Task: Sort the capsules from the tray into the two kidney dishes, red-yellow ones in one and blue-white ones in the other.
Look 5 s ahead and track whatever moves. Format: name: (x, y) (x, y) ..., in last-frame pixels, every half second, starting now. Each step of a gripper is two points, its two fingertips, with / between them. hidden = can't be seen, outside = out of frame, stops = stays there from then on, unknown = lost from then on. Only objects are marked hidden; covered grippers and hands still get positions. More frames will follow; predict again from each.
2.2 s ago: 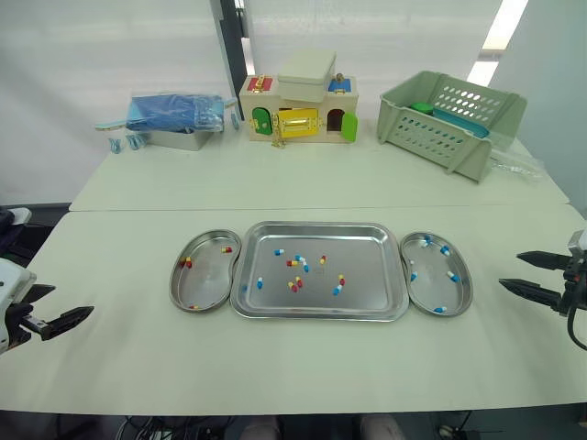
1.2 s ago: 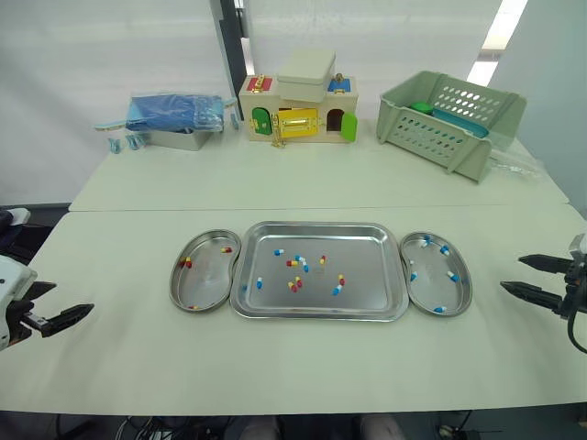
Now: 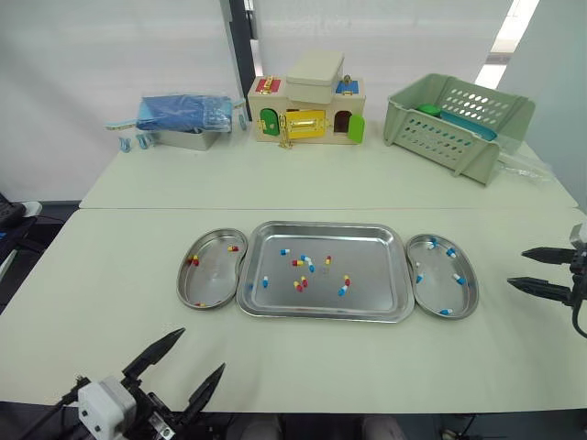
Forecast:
blue-white capsule: (265, 281) (263, 281) (262, 281) hidden hidden (256, 284) hidden (327, 260) (415, 269) (433, 286) (425, 290)
left gripper: (185, 328)/(226, 363) (189, 326)/(232, 357) (187, 324)/(232, 349) (176, 326)/(224, 345) (171, 331)/(220, 349) (171, 334)/(219, 353) (172, 334)/(221, 353) (214, 333)/(253, 372) (248, 327)/(273, 382) (256, 325)/(278, 385) (241, 322)/(267, 375)
right gripper: (521, 254)/(506, 280) (400, 238)/(391, 272) (303, 237)/(294, 274) (262, 257)/(251, 285) (256, 272)/(250, 288) (256, 279)/(251, 291) (254, 281)/(252, 288) (318, 259)/(316, 269) (416, 264)/(411, 274) (446, 267)/(437, 282) (476, 257)/(457, 280)

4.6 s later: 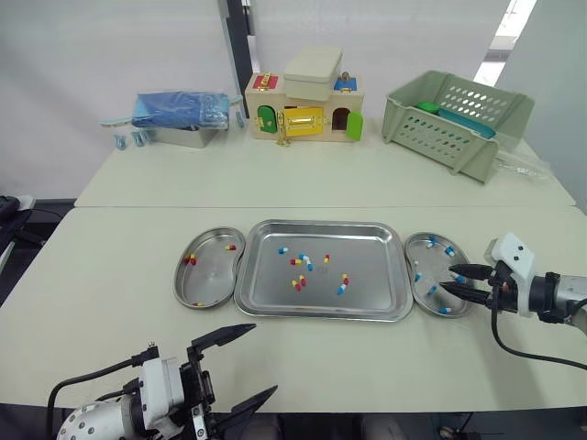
blue-white capsule: (283, 250) (286, 250) (286, 250) (286, 250) (284, 251) (285, 250) hidden hidden (273, 252) (269, 249) (277, 249)
left gripper: (257, 324)/(278, 385) (237, 321)/(264, 372) (183, 324)/(219, 363) (152, 328)/(193, 360) (202, 331)/(236, 371) (203, 325)/(239, 362) (203, 323)/(240, 357) (202, 327)/(241, 360) (202, 331)/(241, 363) (199, 337)/(238, 369) (200, 340)/(239, 373)
right gripper: (449, 268)/(438, 283) (483, 254)/(461, 279) (511, 256)/(488, 278) (515, 252)/(494, 274) (411, 226)/(406, 261) (298, 226)/(294, 259) (274, 234)/(268, 254) (275, 241)/(271, 256) (276, 247)/(273, 258) (271, 244)/(267, 253) (279, 243)/(274, 250)

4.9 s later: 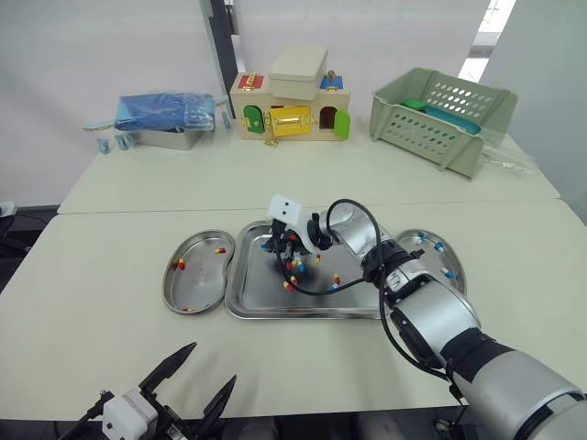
blue-white capsule: (266, 247) (320, 260) (374, 274) (428, 288) stops
red-yellow capsule: (287, 286) (290, 286) (293, 285) (295, 285) stops
red-yellow capsule: (292, 265) (294, 264) (297, 264) (300, 263) stops
left gripper: (196, 342)/(236, 374) (216, 332)/(251, 371) (237, 322)/(266, 367) (257, 312)/(282, 364) (163, 310)/(200, 347) (85, 303)/(128, 331) (74, 294)/(116, 318) (148, 283)/(182, 310) (222, 272)/(249, 302) (277, 268)/(297, 297) (292, 274)/(308, 296)
right gripper: (267, 242)/(262, 248) (329, 247)/(320, 258) (391, 252)/(378, 269) (453, 258)/(436, 279) (504, 271)/(487, 296) (518, 288)/(503, 316) (500, 305)/(487, 337) (471, 317)/(457, 353) (442, 329)/(426, 370) (424, 336)/(406, 379) (421, 337)/(403, 379)

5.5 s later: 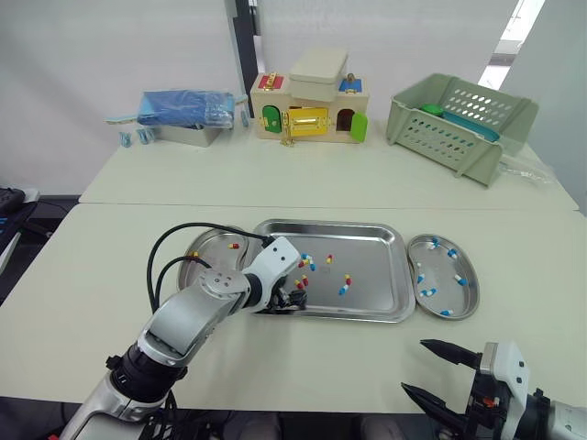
red-yellow capsule: (298, 285) hidden hidden hidden hidden hidden hidden (202, 272) (200, 272) (201, 272) hidden
left gripper: (293, 278)/(306, 293) (297, 282)/(303, 288) (275, 265)/(280, 269) (242, 261)/(254, 269) (209, 258)/(228, 268) (193, 255)/(220, 269) (135, 264)/(172, 279) (77, 268)/(121, 280) (74, 259)/(119, 269) (105, 259)/(145, 270) (179, 261)/(206, 276)
right gripper: (419, 342)/(401, 382) (417, 342)/(398, 383) (415, 340)/(397, 381) (408, 332)/(391, 376) (401, 323)/(386, 370) (402, 320)/(387, 367) (438, 318)/(421, 357) (468, 322)/(452, 356) (459, 334)/(447, 374) (448, 335)/(436, 376) (434, 330)/(419, 371)

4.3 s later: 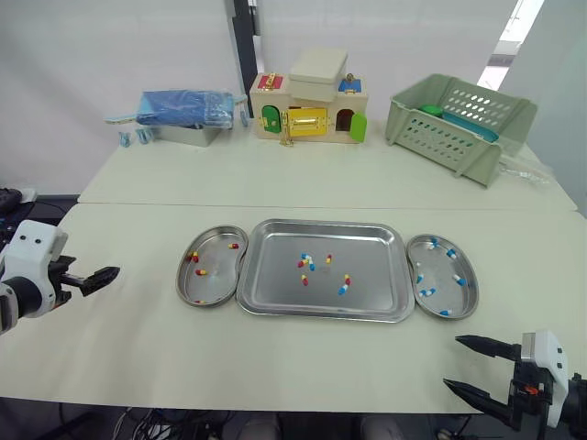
red-yellow capsule: (305, 280) (305, 280) (305, 280) (305, 280) (305, 280) (305, 280) (304, 280) (304, 279) (276, 277) (243, 276) (209, 274)
left gripper: (76, 258)/(120, 268) (150, 260)/(182, 273) (223, 262)/(243, 279) (296, 263)/(305, 285) (302, 269)/(312, 290) (304, 270)/(314, 291) (305, 272)/(312, 288) (305, 275)/(310, 284) (277, 268)/(288, 280) (242, 259)/(261, 276) (207, 250)/(235, 272)
right gripper: (454, 337)/(443, 379) (440, 332)/(426, 373) (426, 328)/(409, 368) (412, 323)/(392, 362) (408, 325)/(386, 364) (407, 325)/(385, 362) (407, 325)/(384, 362) (406, 325)/(384, 362) (403, 326)/(382, 366) (399, 328)/(381, 371) (394, 330)/(380, 376)

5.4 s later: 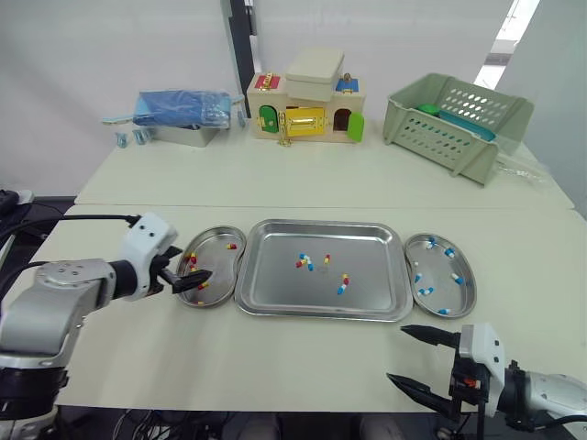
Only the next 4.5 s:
red-yellow capsule: (203, 286) (211, 294) (213, 298) (213, 299) (215, 298) (212, 300) hidden hidden hidden hidden
left gripper: (182, 250)/(213, 272) (73, 287)/(113, 307) (44, 291)/(87, 310) (69, 272)/(109, 294) (196, 244)/(221, 273) (275, 244)/(293, 272) (283, 248)/(299, 272) (291, 252)/(304, 271) (299, 255)/(309, 270) (301, 258)/(307, 267)
right gripper: (400, 328)/(386, 373) (440, 321)/(425, 359) (448, 326)/(436, 367) (437, 336)/(427, 381) (411, 329)/(397, 375) (400, 324)/(382, 366) (397, 325)/(377, 366) (393, 326)/(372, 367) (390, 327)/(368, 367) (389, 327)/(367, 367)

